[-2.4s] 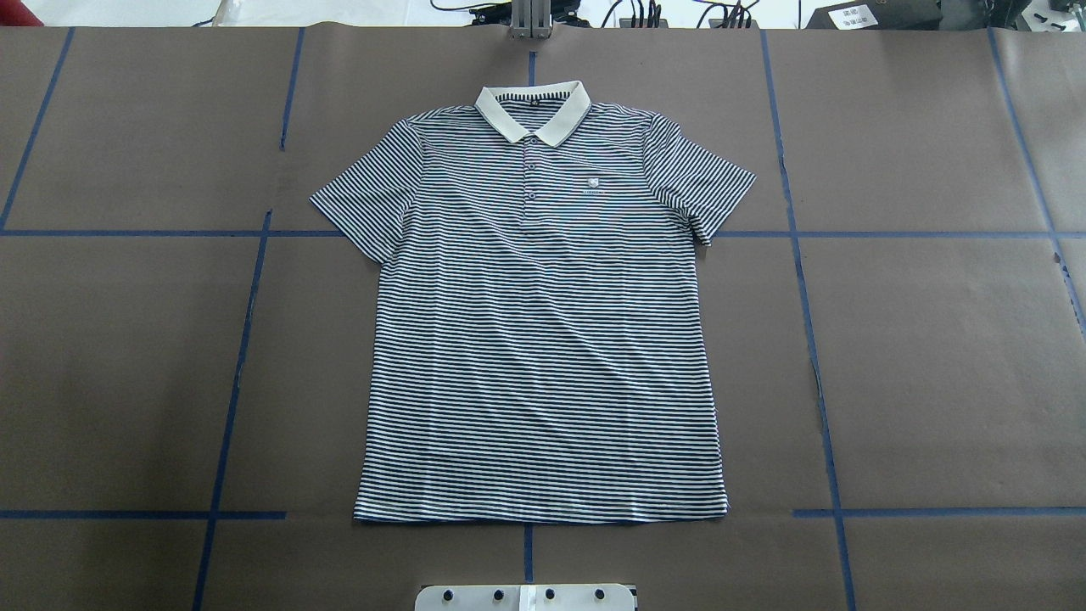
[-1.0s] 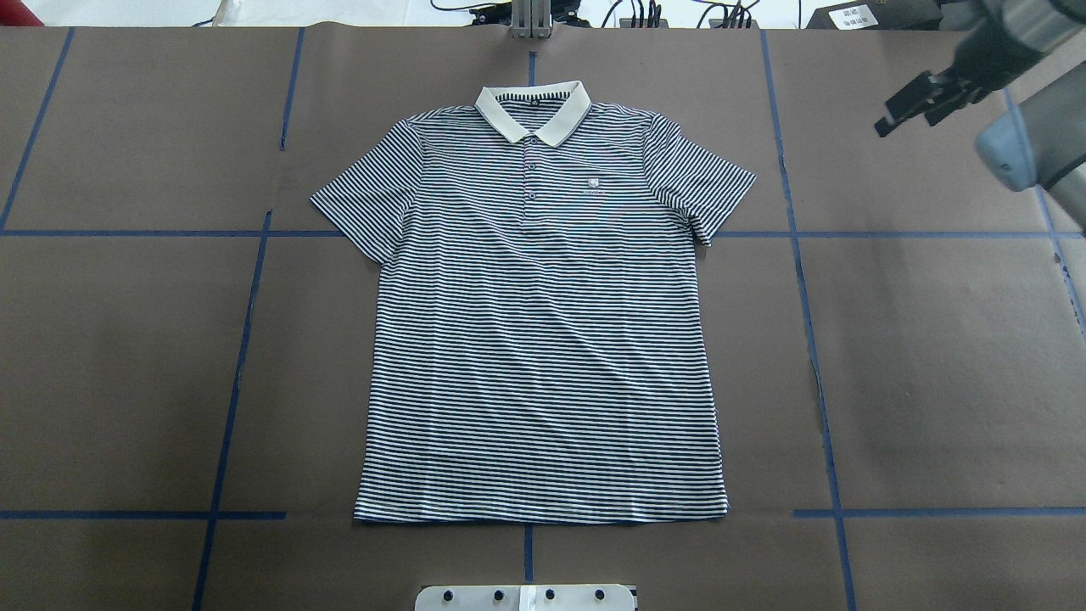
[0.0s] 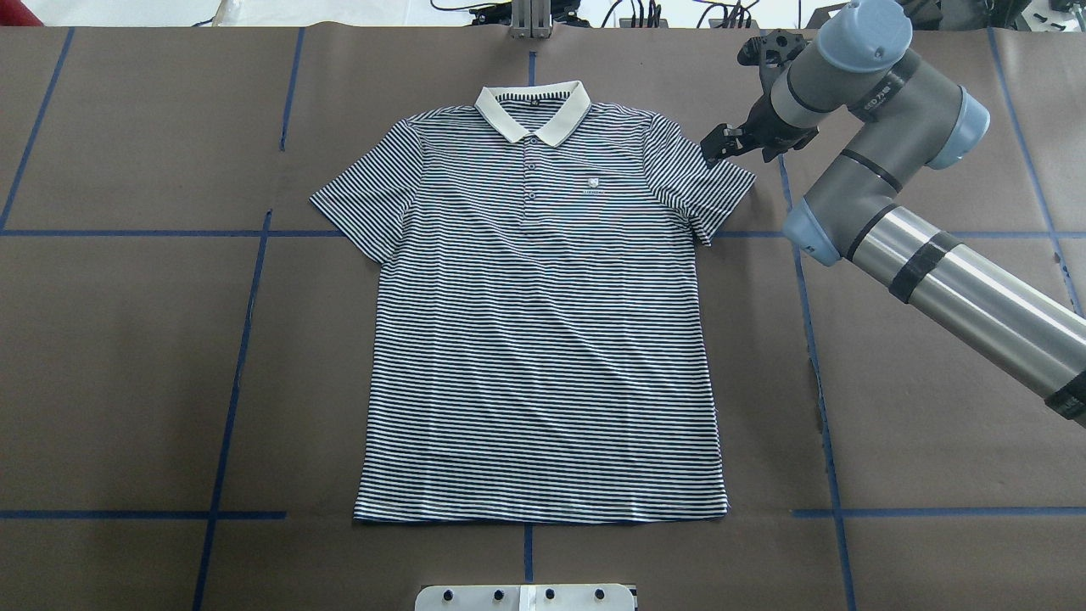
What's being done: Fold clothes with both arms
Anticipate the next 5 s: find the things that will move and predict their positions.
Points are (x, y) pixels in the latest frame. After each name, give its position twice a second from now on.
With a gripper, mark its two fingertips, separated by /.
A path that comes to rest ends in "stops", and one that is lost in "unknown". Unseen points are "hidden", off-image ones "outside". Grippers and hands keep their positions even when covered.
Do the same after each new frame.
robot's right gripper: (710, 164)/(762, 157) (717, 172)/(766, 166) (717, 181)/(764, 175) (722, 179)/(742, 176) (712, 167)/(713, 167) (641, 142)/(642, 142) (573, 168)/(575, 167) (553, 179)/(591, 170) (566, 144)/(622, 133) (609, 152)/(664, 144) (613, 186)/(666, 178)

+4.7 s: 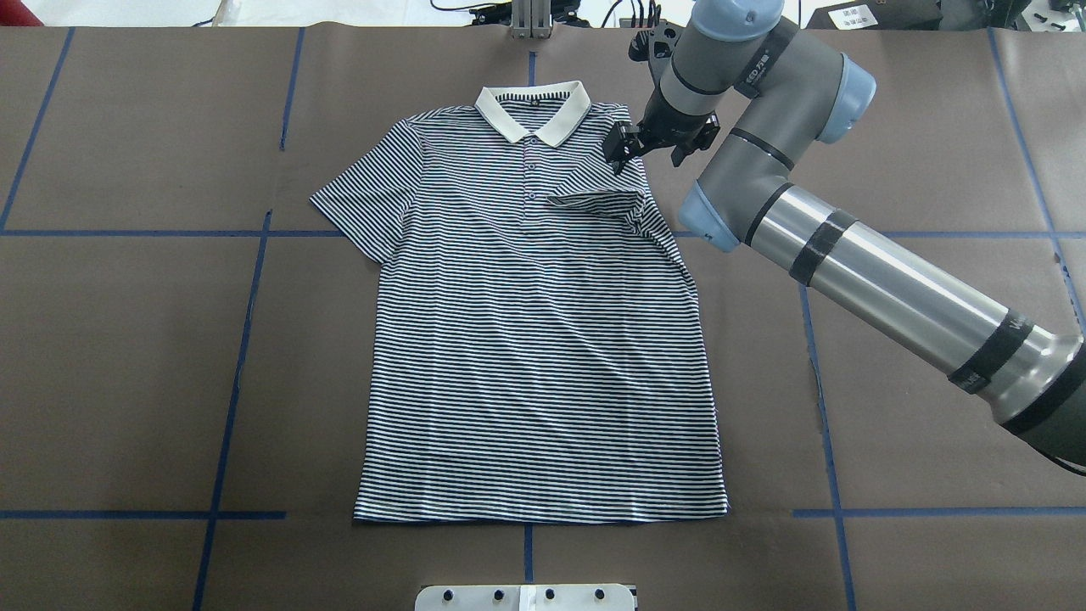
robot's left gripper: outside outside outside outside outside (86, 118)/(152, 118) (241, 170)/(299, 161) (293, 196)/(347, 188) (303, 200)/(355, 194) (325, 194)/(360, 190) (383, 171)/(384, 171)
robot's right gripper: (616, 168)/(670, 161) (606, 197)/(659, 189) (583, 225)/(636, 214) (543, 240)/(597, 228) (526, 230)/(584, 224) (615, 168)/(680, 165) (720, 137)/(785, 127) (731, 134)/(796, 124) stops

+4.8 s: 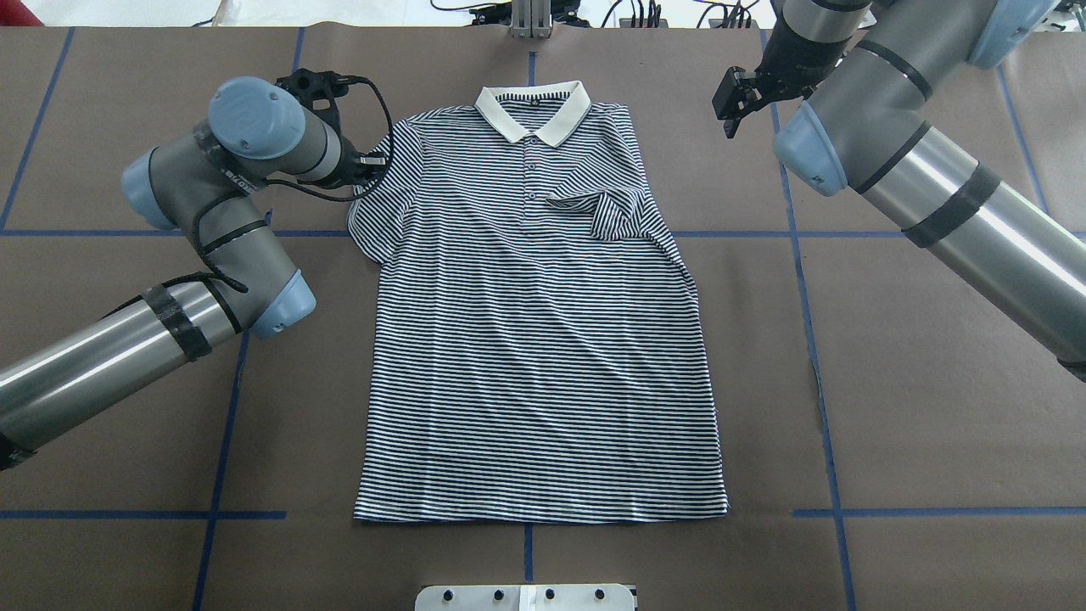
robot's left gripper: (363, 181)/(367, 180) (435, 152)/(437, 152) (463, 157)/(470, 154) (443, 178)/(496, 158) (389, 202)/(454, 184) (376, 220)/(444, 204) (383, 232)/(451, 217) stops
robot's right gripper: (729, 134)/(794, 124) (735, 139)/(799, 130) (743, 152)/(804, 143) (722, 193)/(784, 188) (681, 295)/(749, 300) (674, 367)/(742, 371) (679, 430)/(747, 437) (674, 463)/(741, 472) (676, 473)/(739, 483) (686, 481)/(738, 489) (702, 492)/(716, 494)

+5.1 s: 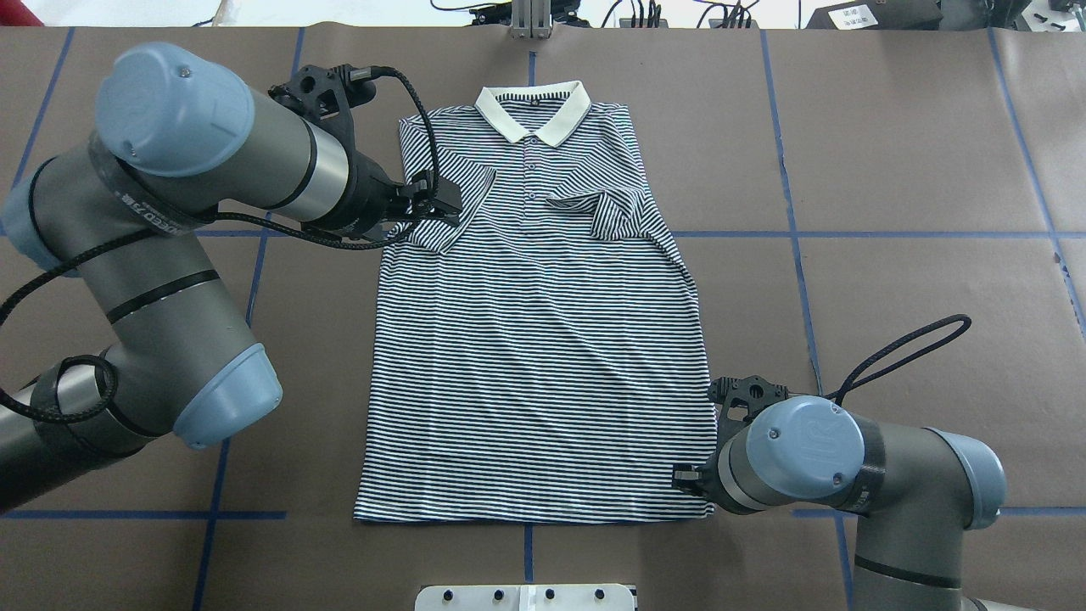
striped polo shirt: (536, 317) (535, 316) (535, 314) (535, 313) (535, 313) (535, 312) (535, 312) (535, 312) (536, 316) (542, 358) (540, 358)
robot's left gripper: (384, 233)/(454, 218) (374, 277)/(442, 260) (368, 449)/(434, 420) (334, 506)/(399, 474) (326, 514)/(390, 483) (334, 513)/(392, 484) (340, 512)/(391, 486) (365, 503)/(377, 497) (377, 504)/(379, 504) (356, 539)/(358, 539) (346, 550)/(348, 550)
robot's right gripper: (707, 492)/(709, 492) (699, 475)/(701, 475) (693, 455)/(695, 455) (690, 446)/(692, 446) (689, 445)/(690, 445) (689, 442)/(691, 442) (691, 439)/(693, 439) (692, 438)/(694, 439) (704, 446)/(705, 446) (754, 503)/(756, 503) (758, 487)/(760, 487)

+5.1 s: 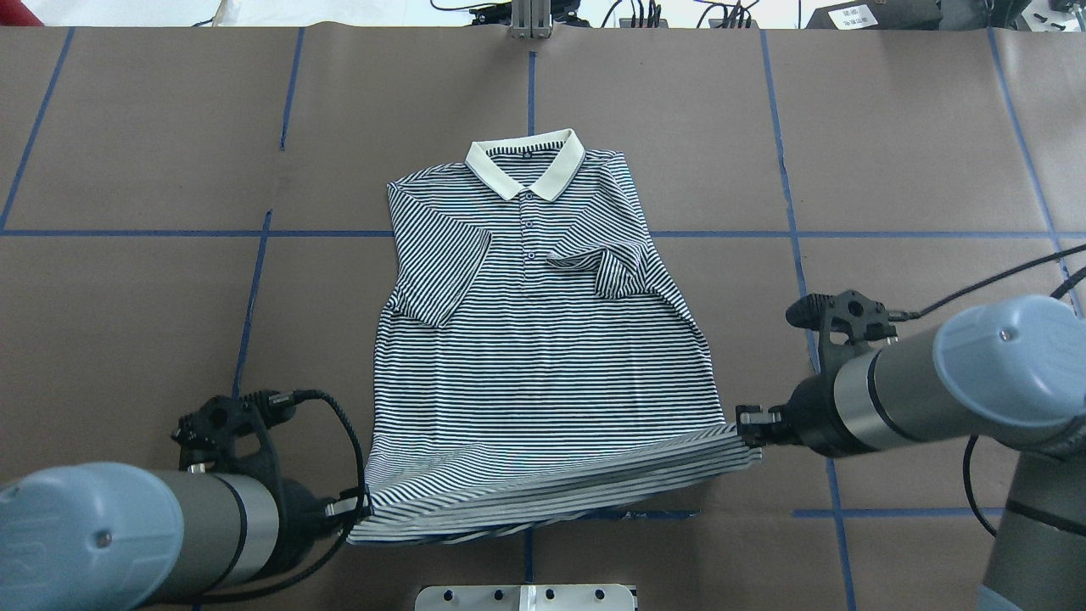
striped polo shirt: (538, 348) (536, 284) (531, 259) (528, 253) (528, 254) (528, 254) (528, 255) (528, 255) (539, 262) (555, 274) (590, 309)
robot's left gripper: (346, 519)/(347, 518) (336, 345)/(338, 345) (337, 238)/(338, 237) (353, 182)/(354, 182) (357, 178)/(360, 177) (336, 180)/(390, 163) (350, 185)/(409, 163) (356, 188)/(415, 165) (355, 189)/(414, 167) (364, 198)/(422, 175) (383, 217)/(443, 193)
robot's right gripper: (749, 440)/(751, 440) (714, 259)/(716, 259) (679, 153)/(680, 153) (653, 135)/(654, 135) (641, 142)/(643, 142) (647, 175)/(685, 174) (678, 259)/(735, 261) (662, 294)/(715, 294) (665, 296)/(695, 295) (688, 306)/(689, 306) (753, 398)/(754, 398)

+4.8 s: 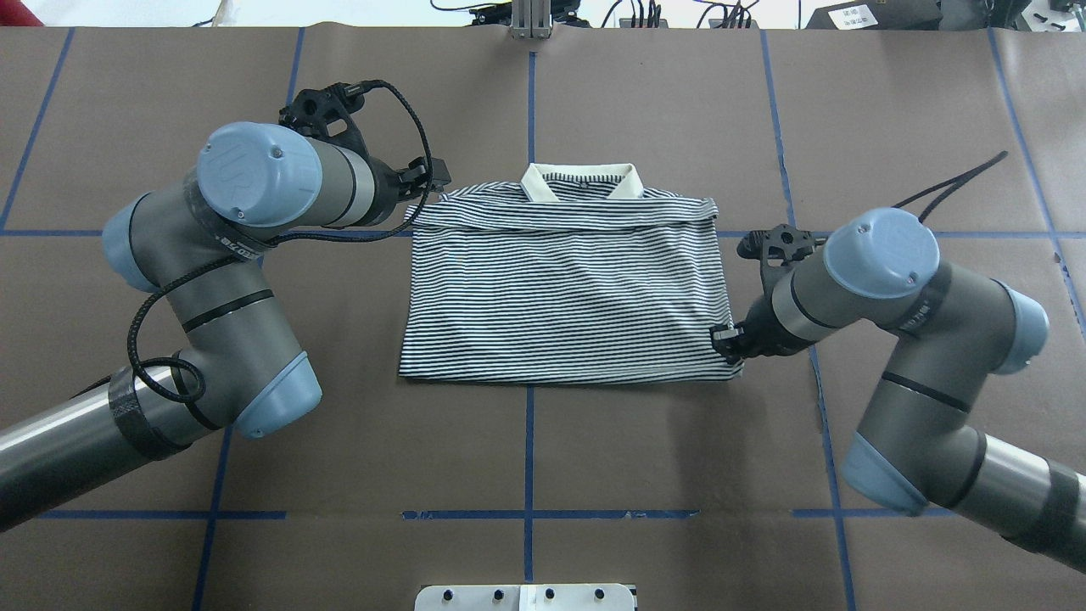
striped polo shirt: (567, 282) (645, 370) (660, 403) (660, 404) (660, 404) (660, 404) (660, 404) (660, 404) (630, 388) (598, 370) (567, 353)
robot's left gripper: (377, 210)/(437, 186) (394, 235)/(456, 210) (415, 273)/(478, 250) (434, 374)/(494, 344) (444, 415)/(499, 379) (456, 416)/(506, 382) (456, 424)/(500, 395) (472, 420)/(495, 405) (482, 408)/(483, 407) (449, 343)/(450, 342) (403, 260)/(405, 260)
robot's right gripper: (730, 359)/(731, 359) (798, 496)/(798, 496) (789, 548)/(818, 545) (756, 474)/(816, 470) (745, 427)/(807, 425) (741, 417)/(803, 417) stops

